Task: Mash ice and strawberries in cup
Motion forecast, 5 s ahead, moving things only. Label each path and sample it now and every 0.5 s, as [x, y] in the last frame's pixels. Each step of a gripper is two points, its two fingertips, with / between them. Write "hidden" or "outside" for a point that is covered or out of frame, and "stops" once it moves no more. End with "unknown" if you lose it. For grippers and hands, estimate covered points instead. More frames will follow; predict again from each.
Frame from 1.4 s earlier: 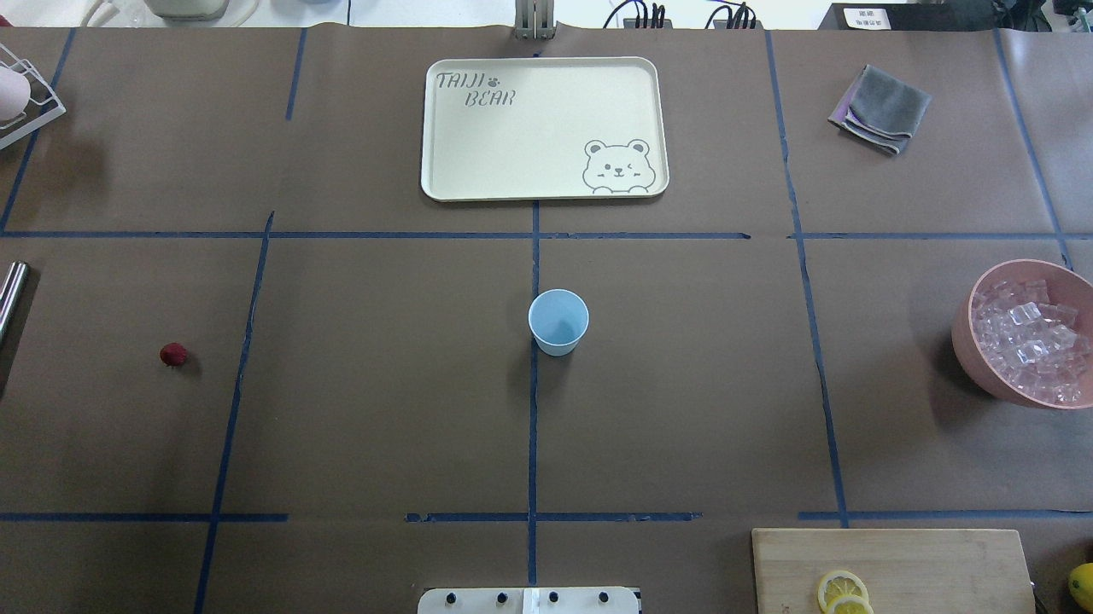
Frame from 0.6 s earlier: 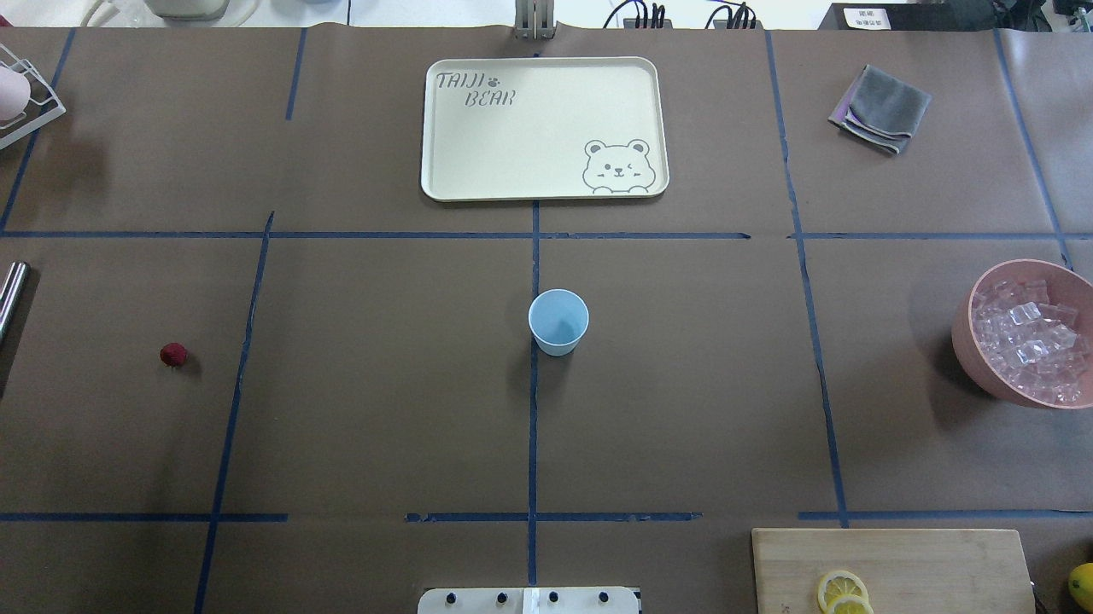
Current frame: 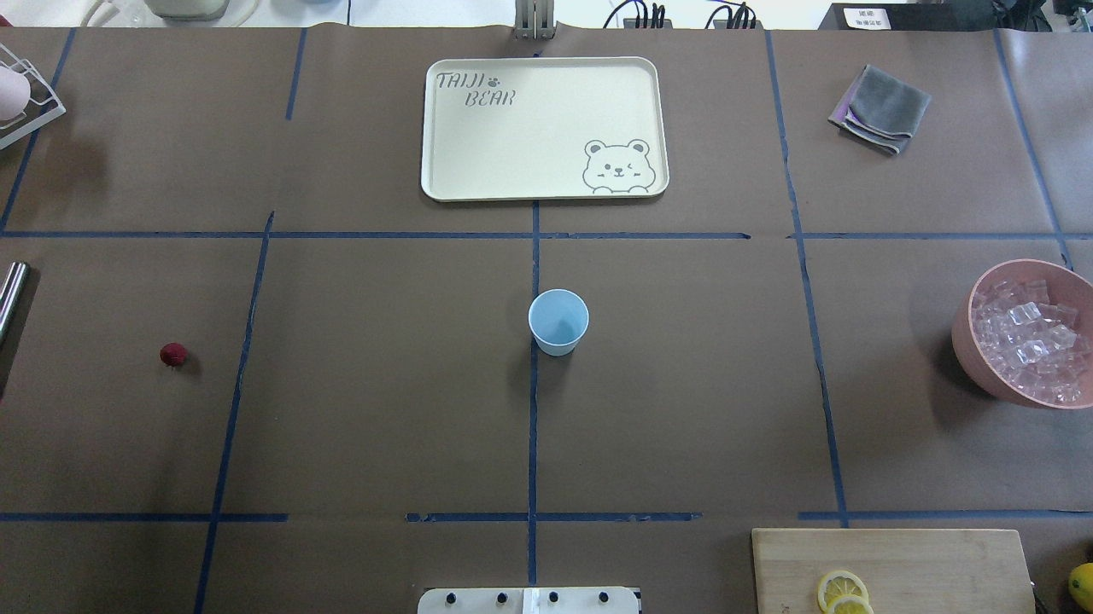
first clear ice cube: [1033, 351] [1033, 351] [1033, 351] [1033, 351] [1033, 351] [1033, 351] [1033, 351] [1033, 353] [1029, 352] [1006, 328] [823, 272]
robot's right gripper: outside outside outside [1041, 287]/outside [1004, 311]/[1067, 338] [1002, 334]/[1064, 360] [1005, 340]/[1060, 362] [1014, 346]/[1049, 360] [1020, 350]/[1042, 359] [994, 320]/[1015, 329] [824, 254]/[842, 267]

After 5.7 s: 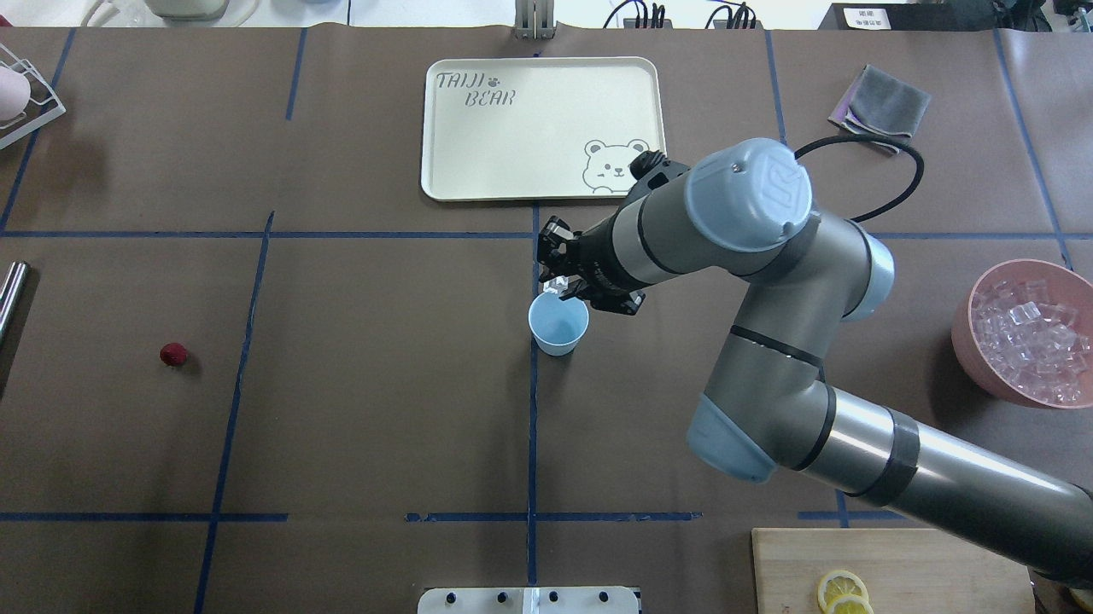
first clear ice cube: [557, 285] [541, 306] [551, 314] [557, 330] stops
robot's right gripper: [552, 275]/[569, 289] [530, 297]/[547, 311] [542, 299]/[560, 313] [549, 277]/[594, 314] [734, 250]/[784, 281] [958, 280]/[1012, 285] [1013, 306]/[1070, 285] [1018, 317]/[1070, 287] [1022, 328]/[1068, 298] [1012, 332]/[1055, 303] [1010, 334]/[1045, 309]

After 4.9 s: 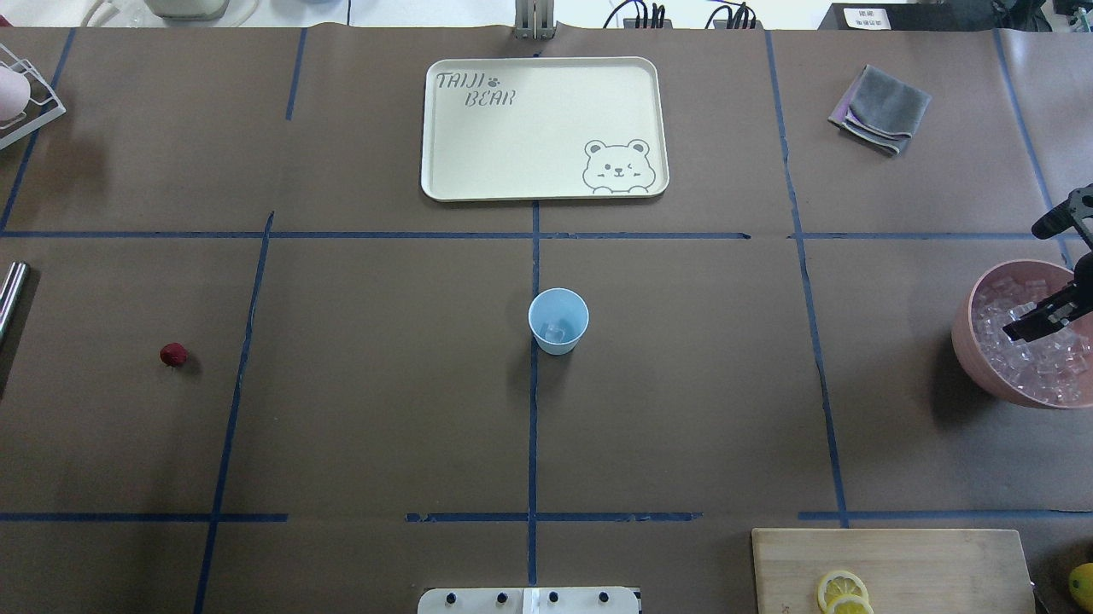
second clear ice cube: [1020, 319] [1021, 317] [995, 290] [920, 265] [820, 269] [713, 291] [607, 313] [556, 327] stops
robot's right gripper: [1009, 334]/[1047, 308] [1019, 327]/[1030, 319] [1006, 305]/[1018, 298] [898, 267]/[912, 266] [688, 284]/[703, 287] [560, 305]/[575, 310] [547, 310]/[572, 319] [535, 301]/[589, 322] [672, 258]/[735, 284] [926, 275]/[987, 282] [1023, 308]/[1082, 296]

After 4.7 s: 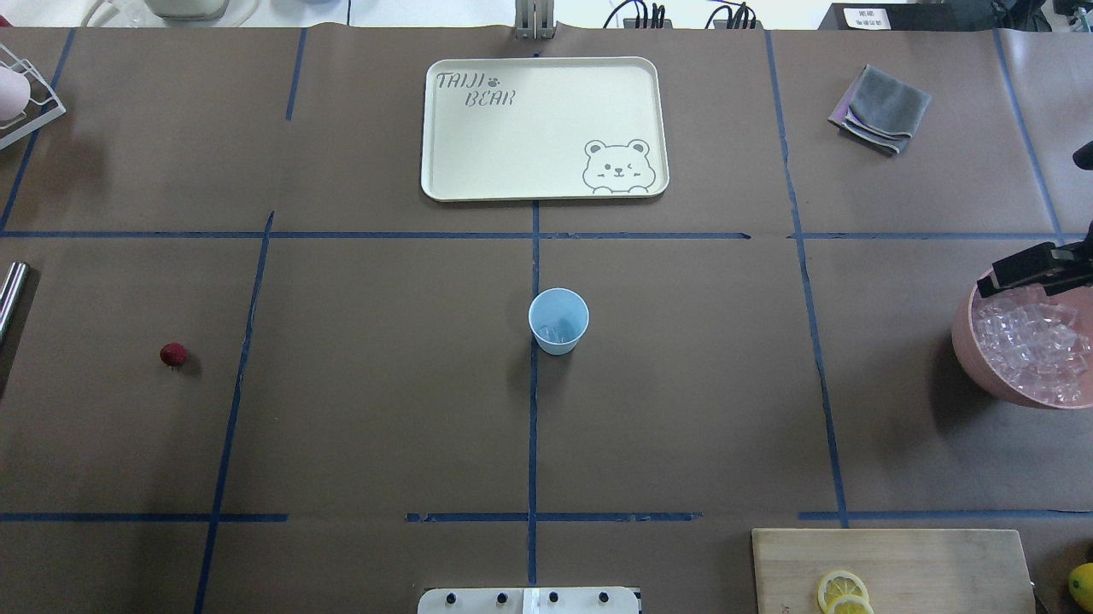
third clear ice cube: [1049, 339] [1049, 339] [1049, 339] [1049, 339] [1048, 341] [1040, 336] [965, 312] [777, 274] [611, 282] [549, 293] [549, 307]
robot's right gripper: [979, 289]/[1040, 288] [1029, 311]/[1088, 297] [1033, 319]/outside [1025, 339]/[1082, 322] [1032, 345]/[1080, 331] [1045, 345]/[1062, 340] [974, 299]/[989, 297] [771, 267]/[786, 271] [597, 279]/[611, 286] [542, 287]/[556, 293] [542, 292]/[556, 298]

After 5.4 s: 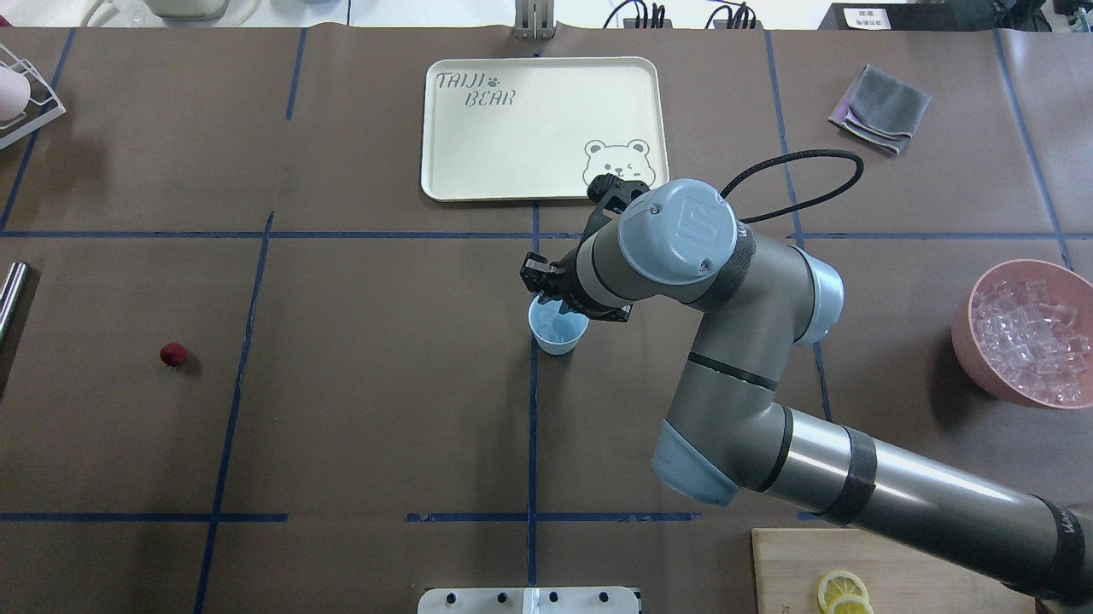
robot's left gripper: outside outside outside [27, 316]/[87, 325] [117, 336]/[180, 343] [140, 355]/[204, 363] [143, 357]/[206, 365] [143, 351]/[206, 359] [143, 351]/[204, 359] [157, 354]/[195, 359] [199, 340]/[219, 342]
robot's right gripper: [546, 297]/[563, 304] [568, 282]/[621, 308] [783, 231]/[845, 260] [948, 231]/[1011, 243] [967, 235]/[1032, 242] stops

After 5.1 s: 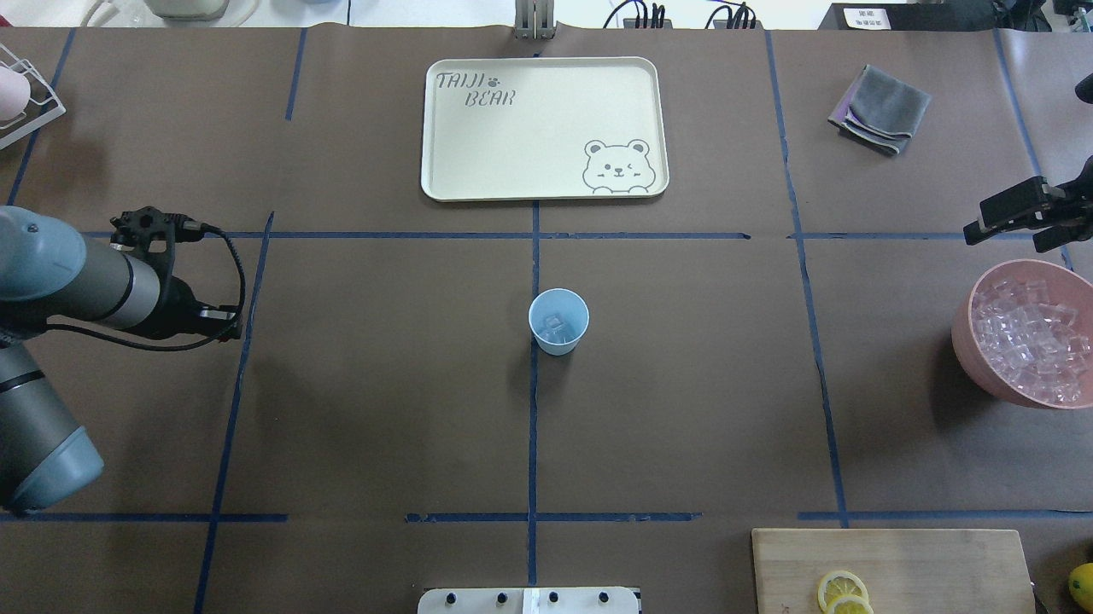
red strawberry: hidden [407, 324] [528, 312] [544, 318] [556, 326] stops
robot's left gripper: [218, 332]/[239, 333] [417, 331]/[437, 327] [521, 315]/[541, 309] [544, 313]/[564, 308] [531, 310]/[570, 299] [500, 306]/[553, 291] [306, 279]/[353, 266] [44, 245]/[90, 247] outside/[7, 267] outside outside/[19, 295]

